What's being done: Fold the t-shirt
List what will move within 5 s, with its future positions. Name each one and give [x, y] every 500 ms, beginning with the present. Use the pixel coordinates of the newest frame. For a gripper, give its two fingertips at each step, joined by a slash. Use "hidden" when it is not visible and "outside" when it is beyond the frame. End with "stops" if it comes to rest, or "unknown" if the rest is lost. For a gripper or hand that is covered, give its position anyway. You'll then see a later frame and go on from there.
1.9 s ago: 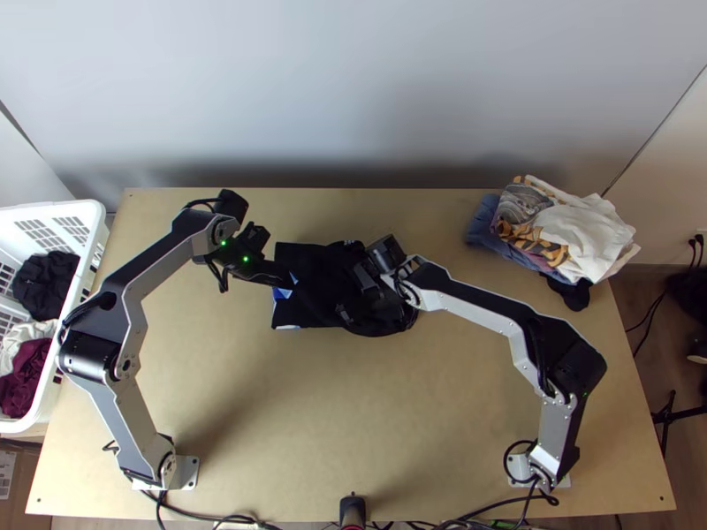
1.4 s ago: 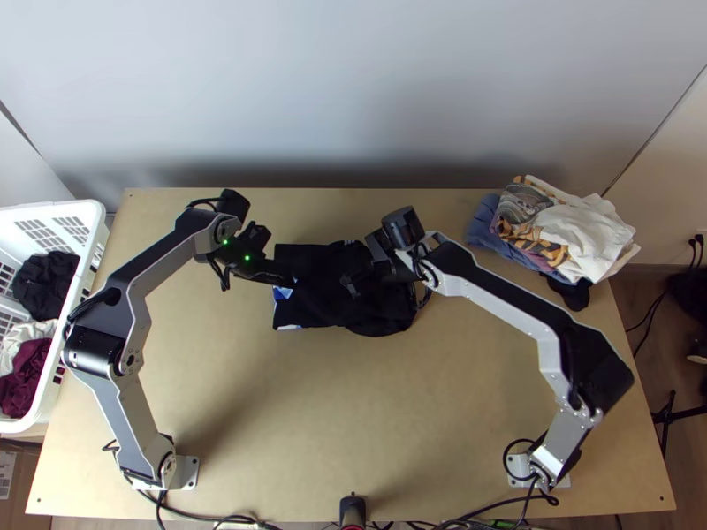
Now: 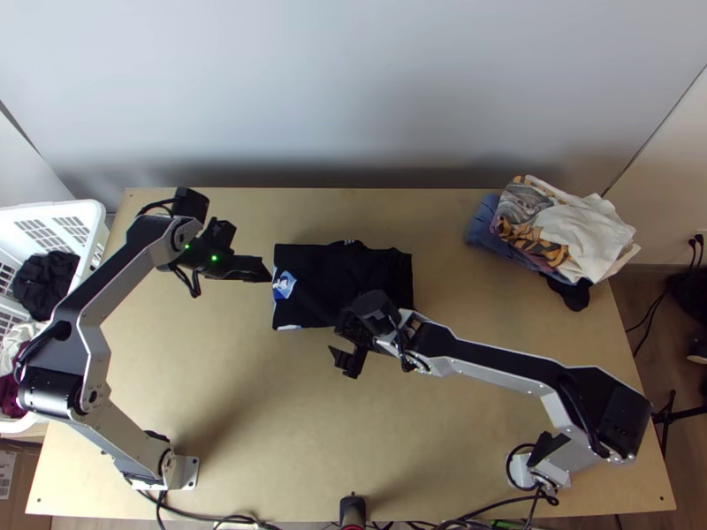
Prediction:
black t-shirt with blue print: [344, 287] [344, 287] [343, 286] [350, 272] [369, 239] [388, 206] [489, 147] [648, 125] [644, 159] [608, 192] [564, 210]
robot's left gripper: [245, 281]/[271, 282] [238, 281]/[265, 282] [235, 280]/[261, 282] [235, 279]/[261, 280] [239, 277]/[265, 278] [249, 273]/[276, 274] [249, 275]/[277, 277] [242, 283]/[271, 285] [238, 287]/[266, 287] [220, 291]/[248, 291] [212, 292]/[241, 291]
robot's right gripper: [325, 347]/[339, 308] [324, 338]/[335, 300] [329, 329]/[340, 292] [334, 298]/[340, 284] [344, 257]/[347, 253] [380, 180]/[384, 177] [488, 120]/[493, 118] [655, 108]/[661, 109] [684, 148]/[690, 149] [595, 171]/[600, 171] [538, 206]/[543, 205]

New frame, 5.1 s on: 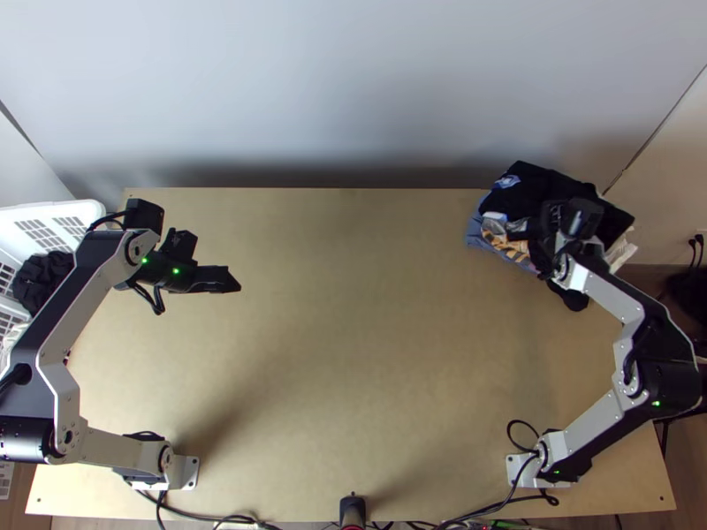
robot's left gripper: [212, 292]/[241, 291] [209, 294]/[238, 293] [209, 296]/[238, 296] [206, 310]/[235, 309] [205, 315]/[235, 314] [201, 321]/[232, 321] [199, 312]/[230, 314] [157, 292]/[197, 298] [130, 297]/[178, 305] [140, 312]/[186, 319] [169, 324]/[210, 332]
robot's right gripper: [532, 213]/[536, 213] [527, 217]/[565, 215] [567, 161]/[614, 162] [548, 154]/[588, 157] [527, 218]/[562, 221] [537, 226]/[573, 231] [549, 163]/[592, 166] [519, 198]/[564, 197] [491, 271]/[534, 263] [468, 309]/[507, 293] [442, 348]/[474, 324]

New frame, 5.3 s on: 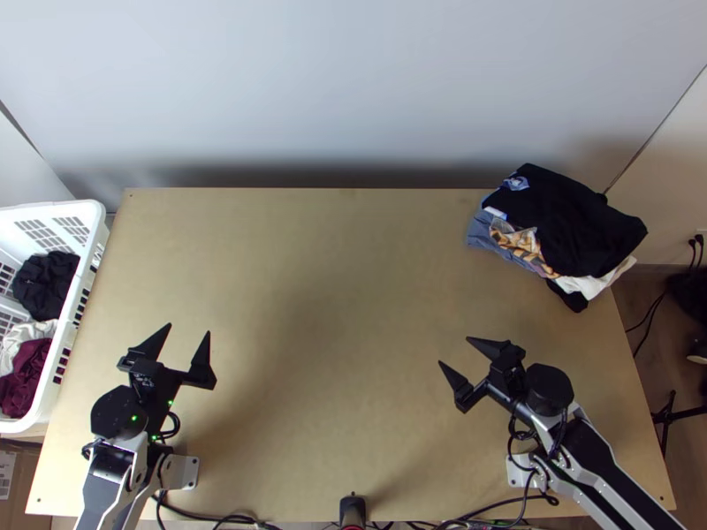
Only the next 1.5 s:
robot's right gripper: [435, 363]/[465, 337] [451, 360]/[485, 335] stops

